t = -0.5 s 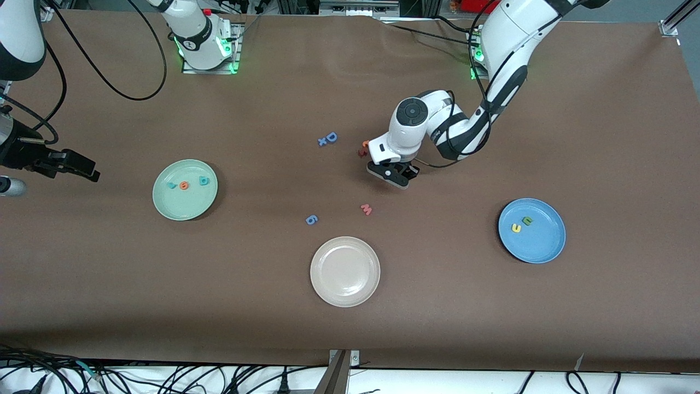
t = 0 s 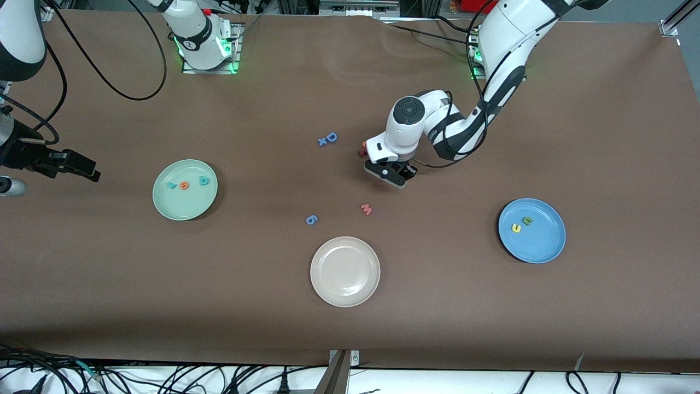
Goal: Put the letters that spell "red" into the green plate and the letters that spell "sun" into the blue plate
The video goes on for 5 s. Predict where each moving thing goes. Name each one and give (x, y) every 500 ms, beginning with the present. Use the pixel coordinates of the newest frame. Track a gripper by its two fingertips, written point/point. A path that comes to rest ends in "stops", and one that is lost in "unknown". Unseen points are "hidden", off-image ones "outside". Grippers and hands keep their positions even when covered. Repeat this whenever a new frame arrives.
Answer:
robot's left gripper: (385, 172)/(396, 178) (387, 173)/(395, 178) (388, 174)/(394, 178) (404, 186)/(411, 189) (447, 196)/(454, 200) (496, 204)/(503, 207) (532, 216)/(540, 221) (530, 216)/(556, 231) (530, 214)/(563, 228) (493, 201)/(527, 213) (502, 196)/(540, 204)

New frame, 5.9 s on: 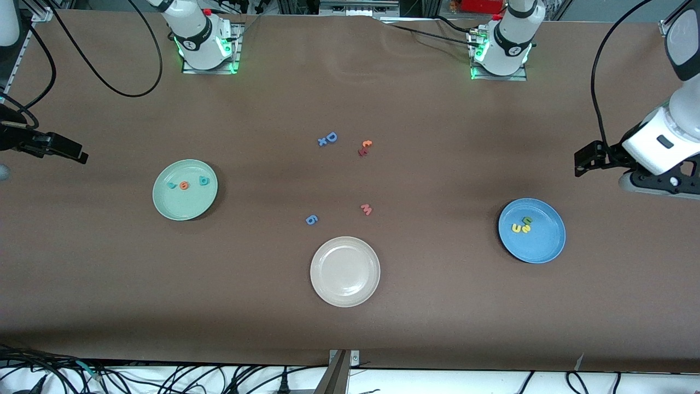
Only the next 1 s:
robot's left gripper: (576, 173)/(621, 178) (581, 164)/(626, 169) (590, 162)/(636, 167)

